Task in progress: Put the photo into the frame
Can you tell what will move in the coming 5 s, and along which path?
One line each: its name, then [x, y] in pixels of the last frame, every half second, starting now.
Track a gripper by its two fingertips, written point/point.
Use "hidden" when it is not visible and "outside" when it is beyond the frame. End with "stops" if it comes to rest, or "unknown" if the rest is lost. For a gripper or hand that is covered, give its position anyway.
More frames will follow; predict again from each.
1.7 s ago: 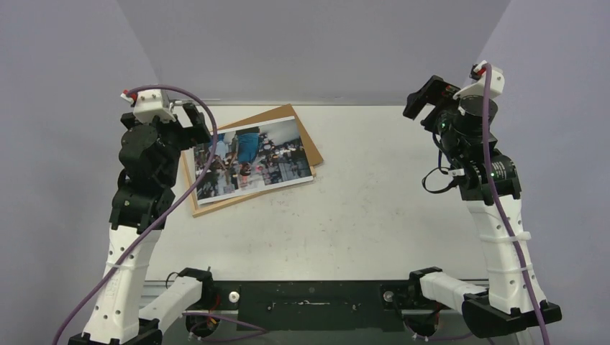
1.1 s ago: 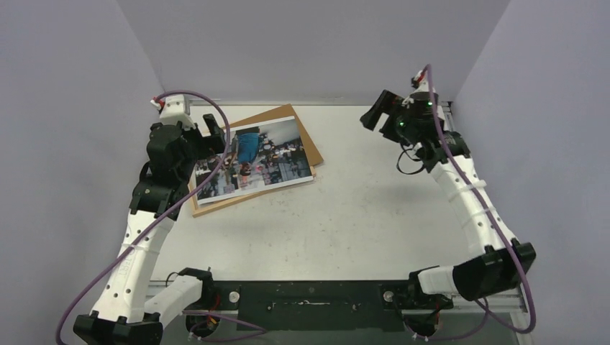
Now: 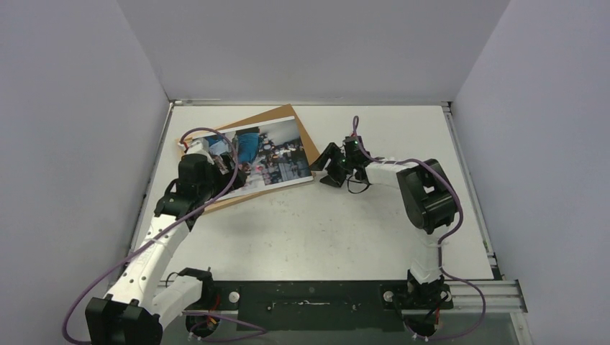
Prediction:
printed photo: [248, 159] [247, 158] [246, 158] [245, 157] [253, 158] [303, 158] [353, 153] [374, 153] stops
robot's left gripper: [220, 186]/[245, 175] [221, 187]/[246, 175] [221, 186]/[246, 175] [221, 187]/[246, 175] [221, 187]/[246, 175] [213, 183]/[239, 171] [214, 188]/[239, 175] [212, 184]/[237, 171] [212, 178]/[238, 167] [199, 182]/[224, 168] [198, 196]/[216, 182]
robot's right gripper: [309, 169]/[321, 180] [307, 168]/[312, 174] [307, 166]/[314, 174] [308, 171]/[312, 176] [311, 173]/[311, 175] [369, 168]/[370, 169] [415, 177]/[417, 178] [428, 175]/[430, 177] [426, 171]/[445, 182] [362, 135]/[382, 144] [319, 145]/[330, 156]

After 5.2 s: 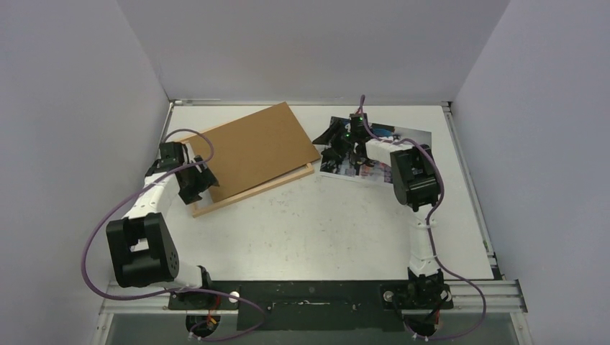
brown backing board: [252, 150] [249, 151] [268, 146] [317, 144] [344, 144] [349, 148] [349, 151] [349, 151] [349, 150] [347, 146] [352, 137]
wooden picture frame: [242, 158] [242, 158] [242, 158] [251, 157] [260, 155] stops
clear plastic sheet: [242, 158] [242, 158] [242, 158] [250, 157] [258, 155] stops
robot's right gripper: [313, 143]/[321, 153] [309, 145]/[312, 150] [329, 138]/[330, 139] [388, 139]/[388, 140] [415, 150]/[416, 152] [416, 156]/[425, 172] [380, 149]/[396, 165] [356, 173]/[366, 192] [346, 169]/[350, 184] [349, 174]/[349, 177] [365, 156]/[366, 158]

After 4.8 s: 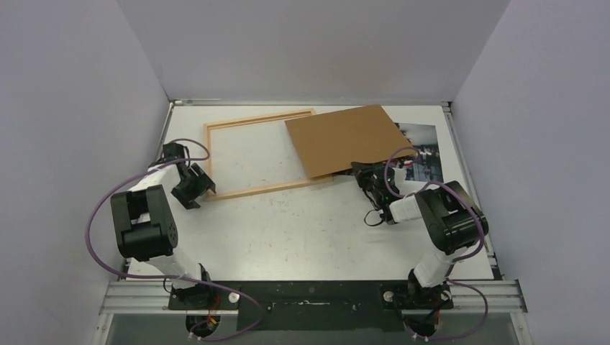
brown backing board: [347, 140] [364, 132] [381, 138] [383, 142] [385, 145] [388, 148] [393, 149] [396, 150] stops
robot's left gripper: [199, 206]/[213, 193] [199, 205]/[213, 193] [198, 205]/[212, 192] [196, 205]/[210, 192] [192, 206]/[207, 193] [193, 206]/[208, 193] [194, 207]/[209, 193] [192, 205]/[208, 192] [176, 197]/[199, 179] [176, 201]/[199, 183] [191, 191]/[207, 176]
robot's right gripper: [354, 163]/[355, 166] [386, 145]/[386, 147] [415, 150]/[416, 152] [426, 154]/[436, 169] [358, 134]/[367, 139] [326, 142]/[330, 144] [328, 147]/[333, 150] [340, 161]/[352, 165] [323, 156]/[338, 155] [325, 164]/[337, 162] [323, 165]/[336, 164]

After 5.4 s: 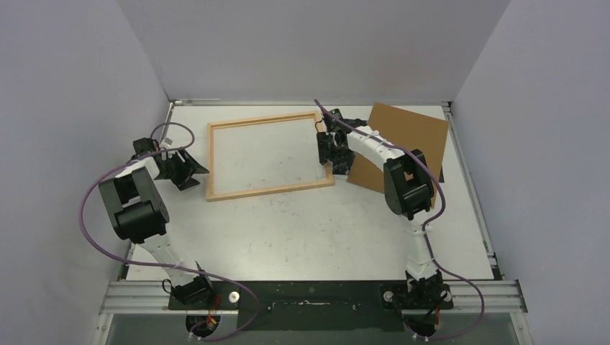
clear plastic sheet: [263, 154] [263, 154] [257, 153] [242, 149] [229, 147] [220, 145] [216, 145] [219, 142] [263, 124] [317, 124] [354, 135]
robot's left gripper: [199, 181]/[208, 172] [204, 179]/[207, 176] [200, 172]/[201, 171] [186, 139]/[187, 138] [179, 134]/[180, 132] [179, 136]/[179, 134] [180, 136]/[181, 135] [172, 136]/[179, 112] [175, 122]/[184, 100] [228, 195]/[240, 172] [235, 200]/[241, 188]
robot's right gripper: [323, 164]/[337, 162] [325, 161]/[339, 160] [327, 157]/[341, 157] [320, 144]/[336, 151] [249, 174]/[266, 154] [232, 188]/[246, 167] [228, 167]/[231, 163] [236, 150]/[238, 149] [264, 86]/[266, 86] [340, 73]/[343, 73] [365, 81]/[368, 81]

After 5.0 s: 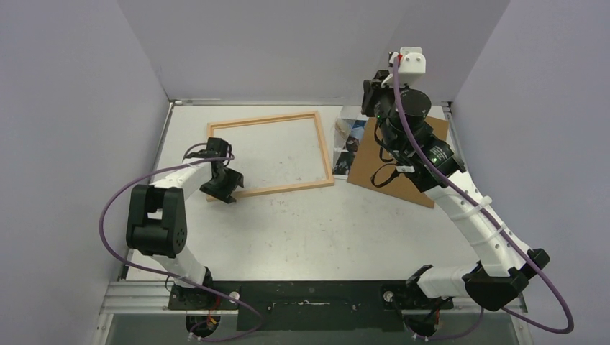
wooden picture frame: [266, 154] [267, 154] [265, 164] [267, 173] [272, 180] [276, 187] stops
clear plastic sheet: [356, 135] [362, 136] [357, 137] [356, 139] [356, 141] [356, 144] [349, 140] [331, 126] [315, 124] [301, 127] [293, 124]
robot's left gripper: [234, 200]/[241, 188] [234, 198]/[240, 189] [220, 197]/[224, 192] [207, 182]/[212, 180] [208, 176]/[212, 174] [227, 161]/[231, 160] [212, 157]/[233, 152] [202, 103]/[225, 96] [209, 81]/[229, 85] [215, 77]/[230, 98] [207, 78]/[227, 88]
robot's right gripper: [366, 81]/[369, 81] [366, 83]/[370, 83] [365, 88]/[368, 88] [366, 92]/[369, 92] [365, 97]/[368, 97] [359, 103]/[362, 103] [357, 105]/[360, 105] [339, 114]/[342, 113] [332, 118]/[333, 116] [328, 123]/[329, 121] [324, 113]/[326, 111]

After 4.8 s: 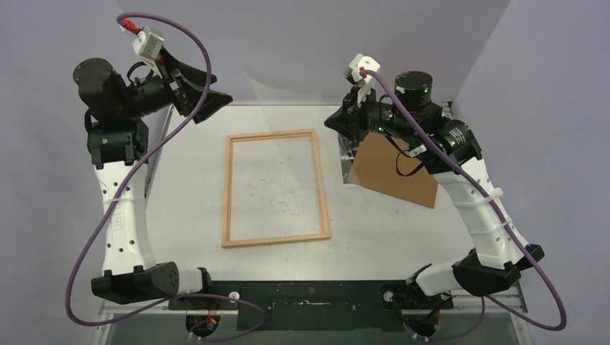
clear plastic sheet: [299, 126] [277, 134] [250, 160] [232, 167] [265, 188] [271, 190] [269, 189] [271, 187] stops
robot's left gripper: [215, 76]/[231, 95] [181, 112]/[209, 104] [143, 147]/[175, 129] [139, 151]/[171, 132] [156, 161]/[185, 143] [187, 173]/[211, 158] [198, 178]/[218, 162] [206, 184]/[221, 170] [206, 180]/[221, 167] [208, 183]/[223, 170] [213, 184]/[225, 174]
robot's right gripper: [326, 121]/[327, 119] [301, 106]/[303, 106] [242, 136]/[244, 136] [242, 124]/[244, 125] [290, 164]/[291, 165] [297, 175]/[299, 175] [298, 170]/[300, 170] [297, 157]/[298, 157] [302, 153]/[303, 154] stops

